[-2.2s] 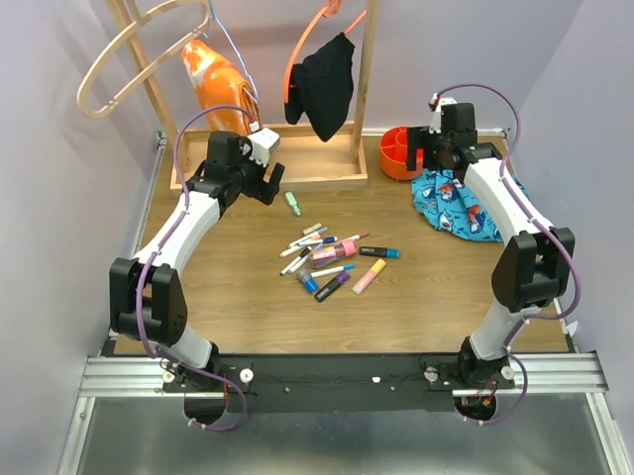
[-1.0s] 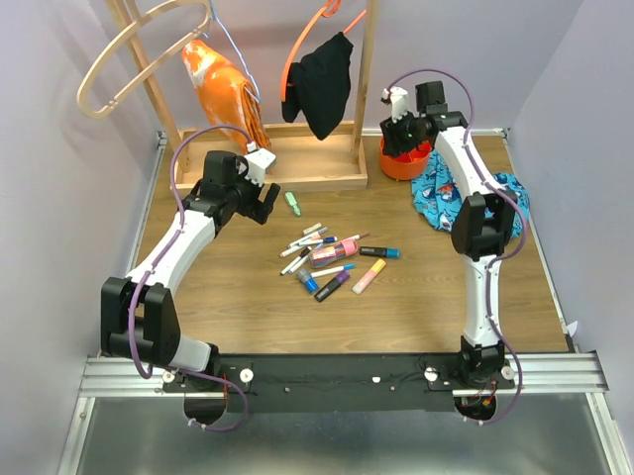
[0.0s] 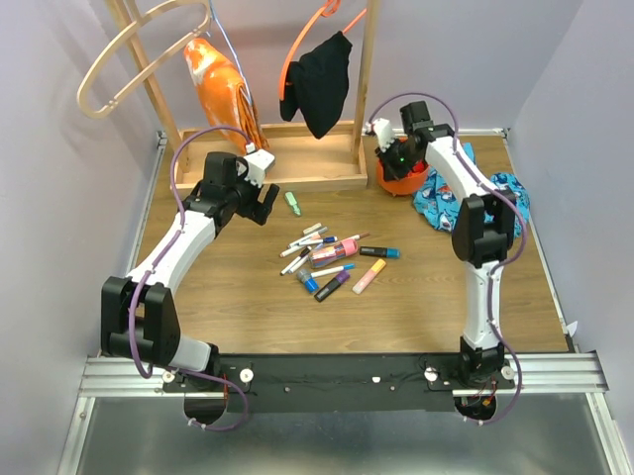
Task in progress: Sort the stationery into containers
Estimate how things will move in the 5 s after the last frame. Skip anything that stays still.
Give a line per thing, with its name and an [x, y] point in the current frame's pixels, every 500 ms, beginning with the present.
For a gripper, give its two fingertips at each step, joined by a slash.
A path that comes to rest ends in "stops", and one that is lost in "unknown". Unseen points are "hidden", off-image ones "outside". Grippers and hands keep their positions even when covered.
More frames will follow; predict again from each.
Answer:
orange round divided organizer: [401, 167] [382, 188] [382, 204] [391, 217] [398, 215] [402, 214] stops
pink-capped tube of pens: [334, 253] [334, 253] [334, 253] [334, 253] [334, 253] [334, 253] [334, 253] [334, 254] [334, 255] [347, 243] [378, 211]
robot's left gripper: [245, 193]/[271, 209] [247, 195]/[272, 212] [249, 200]/[274, 217] [260, 206]/[283, 224] [270, 210]/[291, 230] [308, 228]/[318, 255] [331, 240]/[341, 262] [338, 237]/[347, 256] [339, 248]/[346, 264] [340, 249]/[346, 262] [382, 190]/[387, 208]
robot's right gripper: [383, 180]/[383, 180] [360, 209]/[360, 209] [372, 225]/[372, 225] [378, 234]/[378, 234] [384, 237]/[391, 228] [391, 213]/[405, 198] [429, 184]/[459, 176] [433, 202]/[462, 198] [441, 204]/[471, 202] stops

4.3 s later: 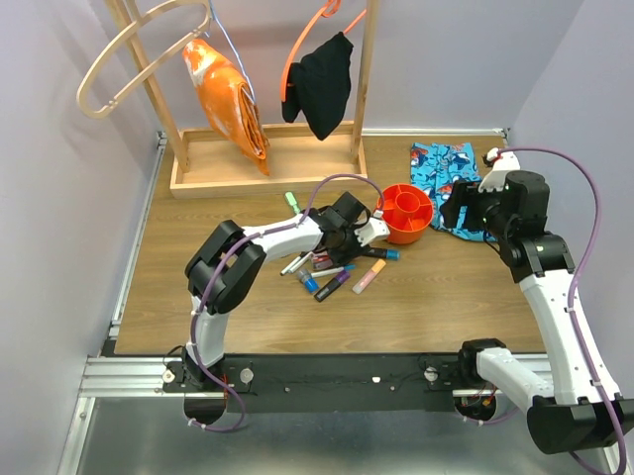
pink-capped tube of pens: [335, 255] [366, 224] [397, 192] [422, 171] [421, 185] [418, 186] [410, 200] [408, 210] stops
robot's left gripper: [341, 251]/[347, 264] [360, 210]/[366, 225] [413, 176]/[419, 192] [431, 158]/[437, 172] [428, 175]/[434, 187] [424, 168]/[431, 180] [416, 176]/[426, 191] [387, 149]/[402, 176] [317, 234]/[326, 256] [321, 273]/[330, 287] [335, 278]/[341, 289]
robot's right gripper: [443, 206]/[472, 204] [443, 206]/[472, 203] [456, 190]/[487, 187] [465, 190]/[496, 189] [464, 192]/[494, 192] [460, 202]/[489, 201] [459, 209]/[487, 206] [458, 201]/[487, 197] [448, 218]/[475, 215] [447, 225]/[474, 223] [449, 226]/[476, 224]

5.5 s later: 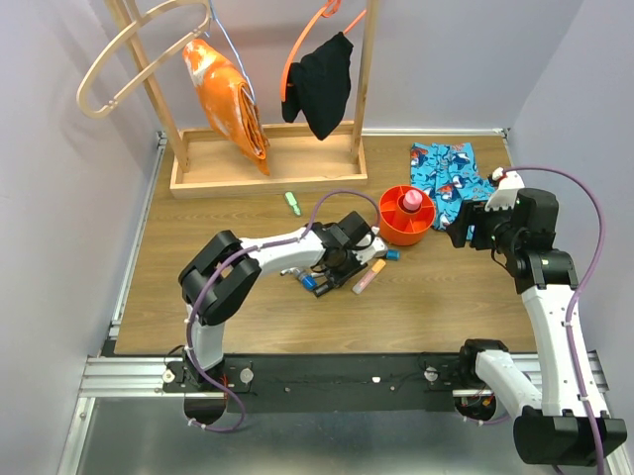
black highlighter with purple cap: [332, 283] [355, 264] [386, 175] [404, 172] [396, 178] [392, 195] [391, 201] stops
robot's left gripper: [337, 280]/[341, 286] [361, 259]/[365, 266] [396, 168]/[399, 175] [410, 165]/[413, 172] [400, 171]/[403, 177] [391, 174]/[401, 189] [368, 177]/[375, 195] [363, 249]/[361, 264] [372, 252]/[373, 262] [369, 263]/[373, 272] [374, 271]/[377, 276]
robot's right gripper: [449, 227]/[476, 225] [449, 227]/[476, 224] [450, 220]/[477, 217] [450, 212]/[477, 209] [447, 215]/[473, 212] [446, 215]/[472, 212] [449, 212]/[477, 208] [450, 214]/[477, 210] [447, 218]/[474, 215] stops

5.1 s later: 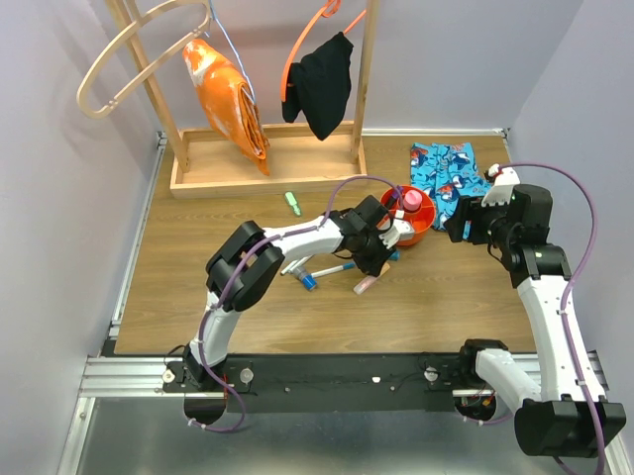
pink highlighter with orange cap: [371, 278] [374, 279] [373, 279] [380, 249] [392, 207] [401, 176] [394, 189] [391, 198] stops
robot's left gripper: [376, 271]/[378, 275] [378, 274]/[383, 281] [379, 279]/[380, 281] [385, 189]/[386, 191] [410, 169]/[411, 172] [405, 173]/[406, 175] [396, 183]/[397, 185] [388, 182]/[393, 193] [373, 197]/[376, 212] [372, 242]/[367, 256] [378, 247]/[373, 260]
robot's right gripper: [446, 222]/[473, 220] [447, 223]/[473, 220] [447, 225]/[474, 222] [447, 226]/[474, 223] [447, 223]/[474, 218] [446, 222]/[472, 218] [443, 224]/[468, 221] [444, 217]/[469, 213] [447, 210]/[474, 205] stops

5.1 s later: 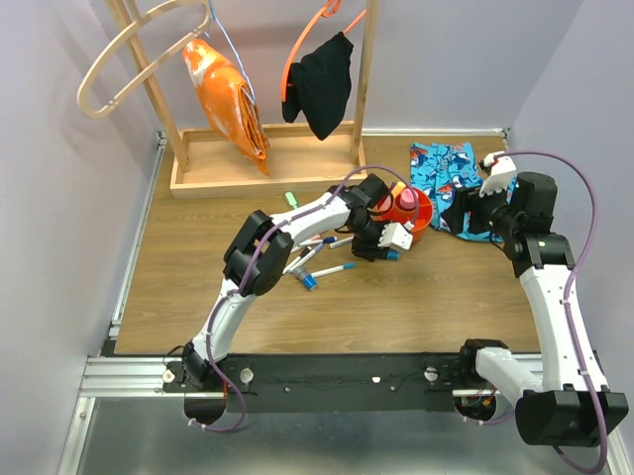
black highlighter with blue cap: [379, 253] [377, 260] [380, 272] [380, 274] [375, 278] [373, 241] [385, 179] [390, 180] [389, 185] [389, 191] [395, 192]
robot's left gripper: [378, 248]/[373, 261] [375, 259]/[370, 272] [382, 261]/[380, 279] [388, 271]/[388, 284] [387, 277]/[386, 285] [389, 238]/[387, 245] [391, 170]/[393, 176] [395, 168]/[397, 173] [394, 177]/[395, 183] [394, 184]/[395, 189] [400, 183]/[401, 188]
robot's right gripper: [444, 213]/[470, 206] [443, 218]/[468, 211] [443, 220]/[468, 212] [443, 224]/[469, 217] [443, 226]/[468, 218] [444, 220]/[469, 213] [444, 214]/[469, 208] [447, 207]/[472, 202] stops

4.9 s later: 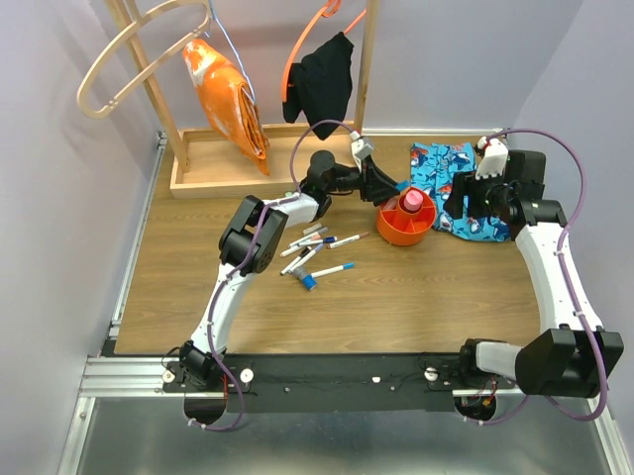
robot's left gripper: [398, 185]/[400, 190] [409, 180]/[410, 185] [409, 180]/[410, 186] [403, 187]/[404, 192] [397, 187]/[398, 192] [391, 188]/[393, 194] [383, 180]/[388, 196] [346, 199]/[356, 225] [317, 237]/[329, 260] [339, 262]/[343, 275] [338, 269]/[338, 269]
robot's right gripper: [445, 205]/[469, 201] [444, 207]/[469, 203] [442, 210]/[466, 206] [441, 207]/[465, 203] [441, 205]/[465, 201] [440, 203]/[463, 199] [441, 199]/[464, 194] [440, 203]/[463, 194] [427, 209]/[446, 202] [437, 199]/[459, 190] [441, 197]/[465, 190]

